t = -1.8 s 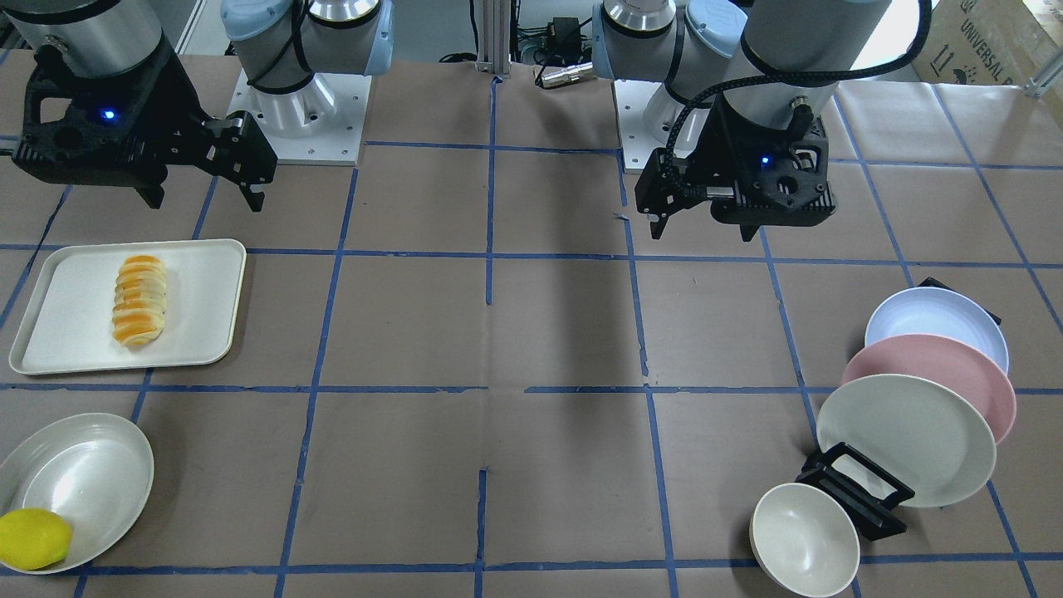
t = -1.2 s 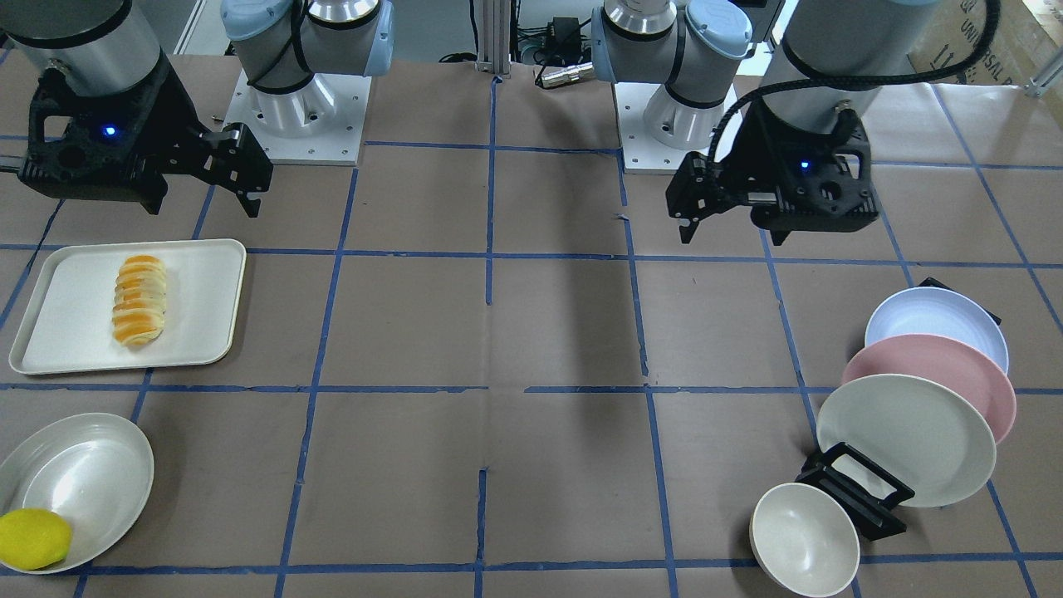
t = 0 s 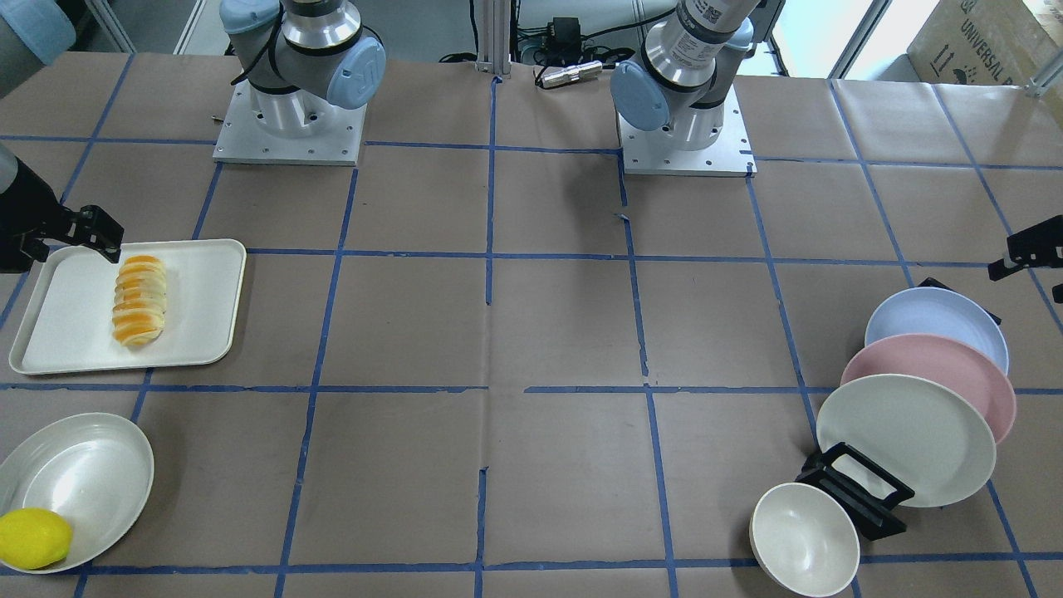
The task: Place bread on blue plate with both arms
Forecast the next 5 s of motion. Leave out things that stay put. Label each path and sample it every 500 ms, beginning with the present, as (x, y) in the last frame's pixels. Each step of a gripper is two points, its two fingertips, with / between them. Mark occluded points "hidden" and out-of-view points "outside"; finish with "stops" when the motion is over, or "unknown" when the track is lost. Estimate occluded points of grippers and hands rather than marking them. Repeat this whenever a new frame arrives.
striped bread loaf: (140, 299) (140, 299) (140, 299) (140, 299) (138, 298) (130, 296) (122, 294) (101, 258) (66, 190) (65, 149) (129, 164)
blue plate: (937, 339) (937, 339) (937, 339) (937, 339) (942, 335) (966, 315) (991, 296) (948, 289) (838, 296) (718, 315) (581, 358)
robot's left gripper: (1049, 296)/(991, 275) (1059, 363)/(1013, 342) (1024, 383)/(984, 362) (996, 381)/(974, 369) (994, 377)/(983, 371) (1010, 367)/(1009, 365) (1060, 333)/(1058, 332) outside (996, 302)/(992, 301) (792, 360)/(789, 358) (617, 420)/(614, 418)
robot's right gripper: (115, 257)/(49, 255) (166, 263)/(110, 260) (166, 274)/(114, 274) (165, 289)/(114, 292) (165, 295)/(115, 299) (156, 299)/(122, 302) (140, 298)/(130, 299) (109, 265)/(98, 266) (74, 189)/(65, 189) (55, 144)/(45, 144) (137, 159)/(127, 158)

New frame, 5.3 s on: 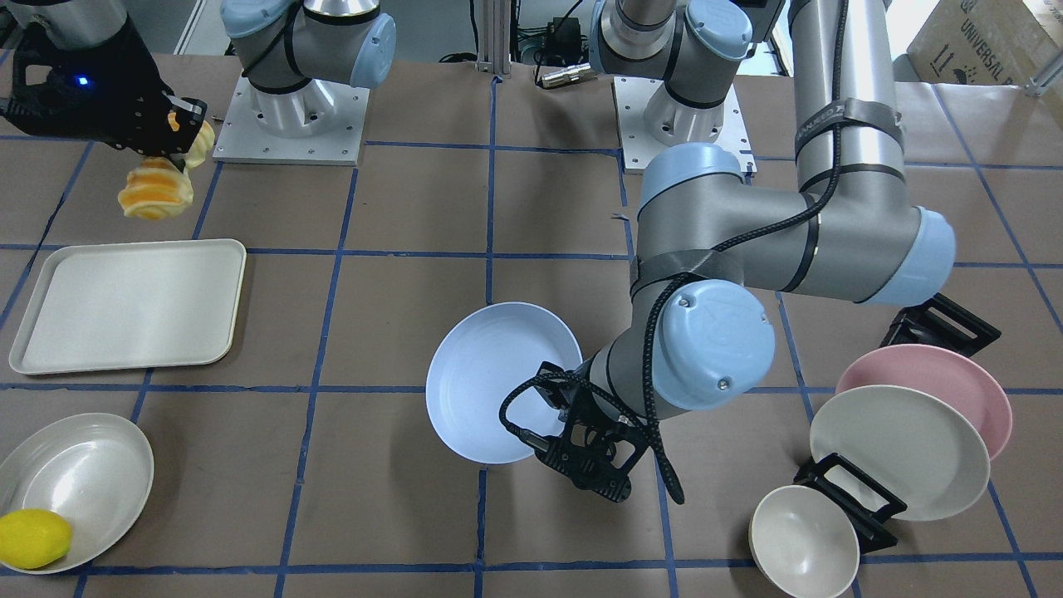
striped bread loaf: (166, 173) (231, 235) (286, 288) (327, 324) (368, 360) (415, 388) (430, 391) (445, 395) (456, 393) (468, 391) (477, 389)
blue plate: (503, 382) (483, 373) (469, 370) (468, 376) (466, 383) stops
robot's left gripper: (570, 415)/(567, 413) (543, 401)/(541, 399) (520, 399)/(518, 398) (546, 407)/(513, 391) (646, 384)/(578, 360) (741, 311)/(657, 291) (766, 270)/(678, 252) (774, 246)/(689, 231) (772, 233)/(689, 222) stops
robot's right gripper: (180, 173)/(170, 172) (247, 223)/(238, 223) (293, 285)/(284, 286) (303, 309)/(294, 310) (364, 343)/(356, 343) (425, 375)/(417, 375) (450, 383)/(443, 383) (451, 382)/(443, 383) (466, 380)/(446, 380) (491, 379)/(431, 377) (476, 370)/(410, 367)

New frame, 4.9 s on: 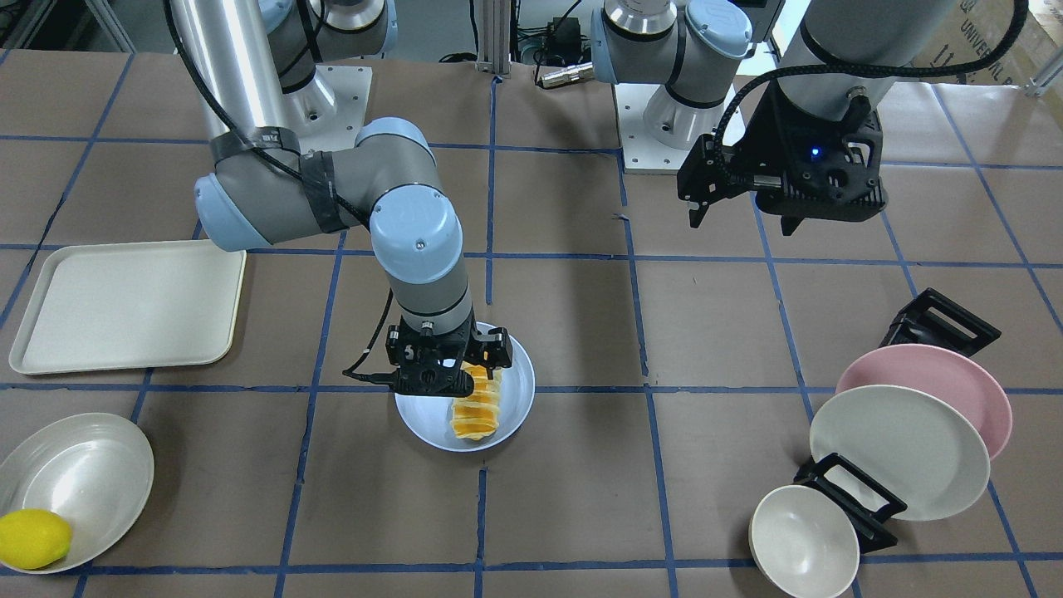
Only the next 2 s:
robot's right gripper: (486, 373)/(423, 371) (396, 371)/(322, 364) (300, 345)/(218, 335) (268, 236)/(184, 226) (278, 177)/(196, 167)

